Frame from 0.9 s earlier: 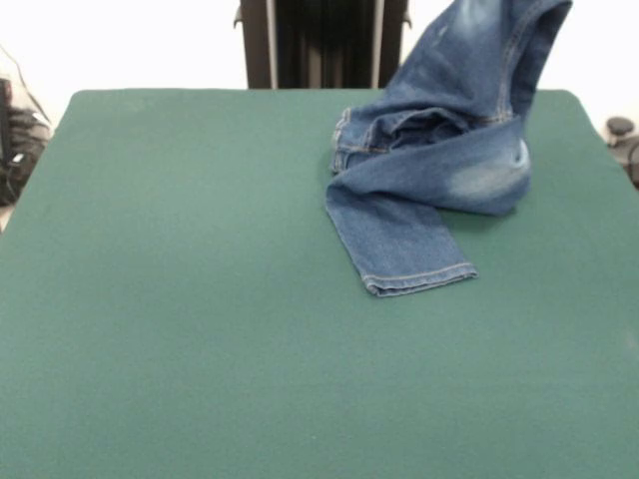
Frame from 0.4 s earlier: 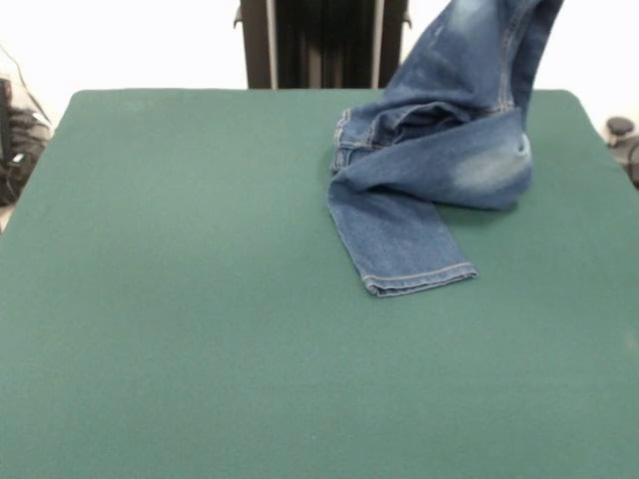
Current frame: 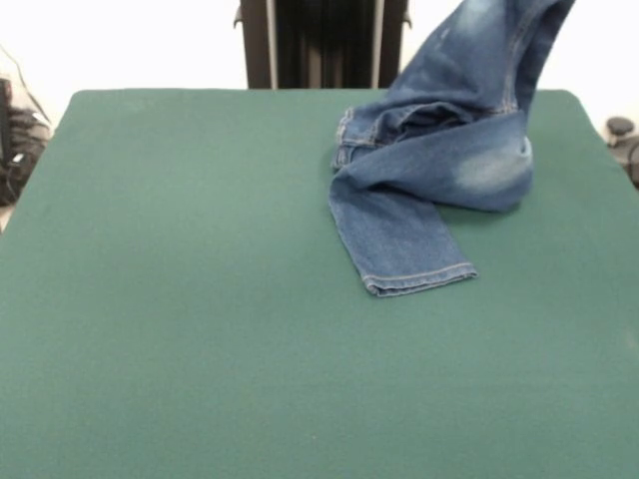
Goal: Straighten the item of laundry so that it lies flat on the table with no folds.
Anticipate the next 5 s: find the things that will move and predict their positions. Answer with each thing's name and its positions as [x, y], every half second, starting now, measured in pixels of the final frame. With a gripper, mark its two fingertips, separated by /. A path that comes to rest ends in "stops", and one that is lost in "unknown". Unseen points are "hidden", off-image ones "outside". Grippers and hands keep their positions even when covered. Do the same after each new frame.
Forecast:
blue jeans: [450, 141] [453, 147] [452, 159] stops
red and black robot gripper: outside [511, 27]/[523, 11] [528, 47]/[553, 22] [539, 55]/[564, 30] [537, 76]/[562, 53] [489, 79]/[510, 50] [433, 81]/[443, 48] [443, 117]/[448, 82] [437, 133]/[439, 99] [427, 129]/[429, 96] [416, 111]/[418, 79]

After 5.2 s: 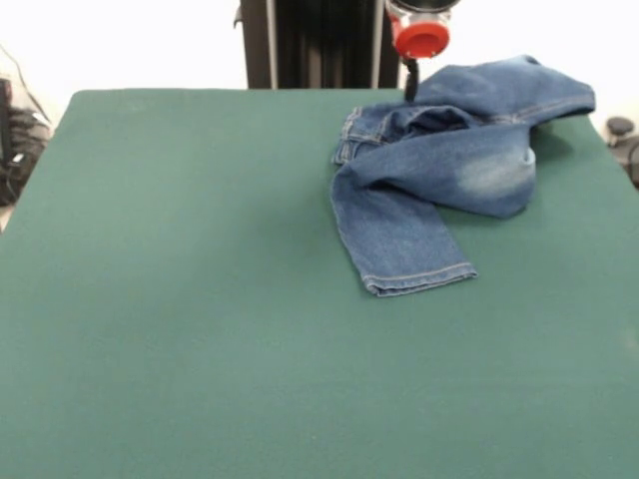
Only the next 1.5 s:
red and black robot gripper: [409, 100]/[411, 68] [395, 94]/[395, 62] [372, 112]/[372, 80] [370, 138]/[369, 111]

